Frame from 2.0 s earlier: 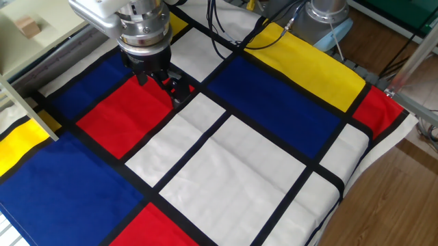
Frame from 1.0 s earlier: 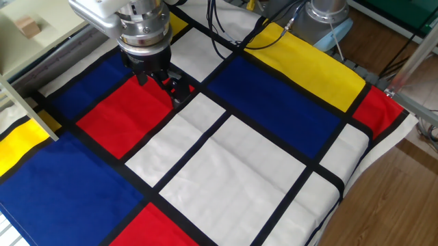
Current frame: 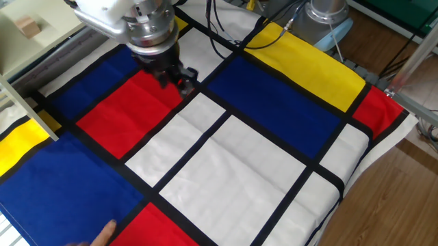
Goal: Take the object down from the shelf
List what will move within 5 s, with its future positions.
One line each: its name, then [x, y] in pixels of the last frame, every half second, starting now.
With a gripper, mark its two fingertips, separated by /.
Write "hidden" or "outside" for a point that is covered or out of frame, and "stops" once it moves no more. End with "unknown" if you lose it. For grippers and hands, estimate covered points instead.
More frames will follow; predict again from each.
gripper: [174, 90]/[173, 90] [187, 85]/[186, 84] [191, 96]/[190, 95] [189, 98]/[184, 95] [183, 89]/[179, 87] [182, 84]/[179, 82] [180, 82]/[178, 81] [178, 78]/[177, 77] [177, 76]/[176, 76] [174, 78]/[174, 77] [175, 83]/[169, 79]

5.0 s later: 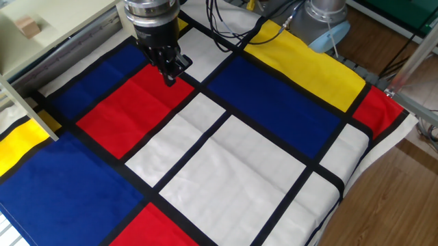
gripper: [173, 82]/[171, 80] [179, 75]/[169, 70] [173, 52]/[162, 48] [161, 37]/[161, 37] [159, 36]/[158, 36] [161, 40]/[161, 40] [163, 38]/[163, 38] [163, 34]/[162, 34] [162, 33]/[162, 33] [161, 33]/[161, 33] [159, 38]/[159, 38]

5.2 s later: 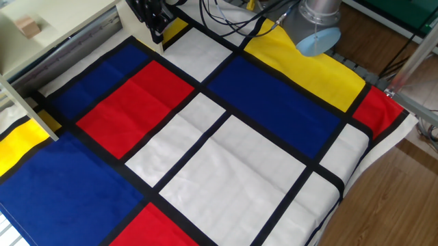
gripper: [160, 40]/[159, 39] [149, 43]/[145, 41] [137, 53]/[136, 53] [128, 58]/[128, 58] [109, 62]/[108, 62] [105, 58]/[105, 57] [106, 49]/[106, 48] [99, 32]/[99, 31] [89, 14]/[88, 14] [91, 14]/[91, 14] [90, 7]/[89, 6]

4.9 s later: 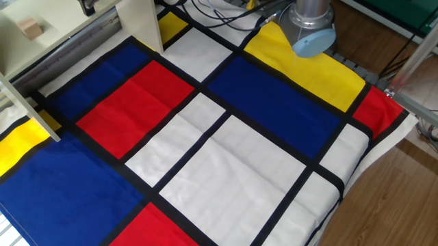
gripper: [92, 12]/[92, 12] outside outside [85, 8]/[75, 3] [85, 13]/[74, 7] [84, 14]/[73, 9] [83, 14]/[72, 9] [86, 10]/[73, 5] outside outside outside

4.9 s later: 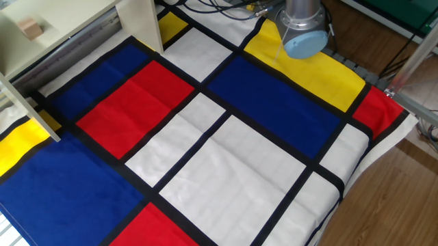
gripper: outside outside outside outside outside outside outside outside outside [59, 4]/outside [58, 9]/[42, 2]

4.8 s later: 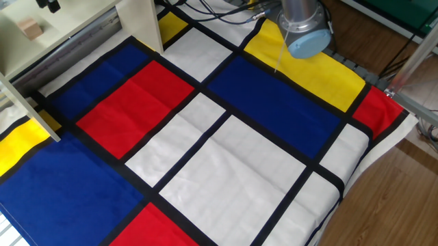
gripper: [58, 7]/[45, 1] [59, 10]/[42, 4] [62, 12]/[42, 6] [65, 19]/[44, 14] [62, 17]/[42, 12] [49, 14]/[28, 6] [43, 18]/[21, 10] [40, 24]/[17, 16] [36, 30]/[16, 24] [29, 29]/[21, 26] [24, 28]/[23, 27]

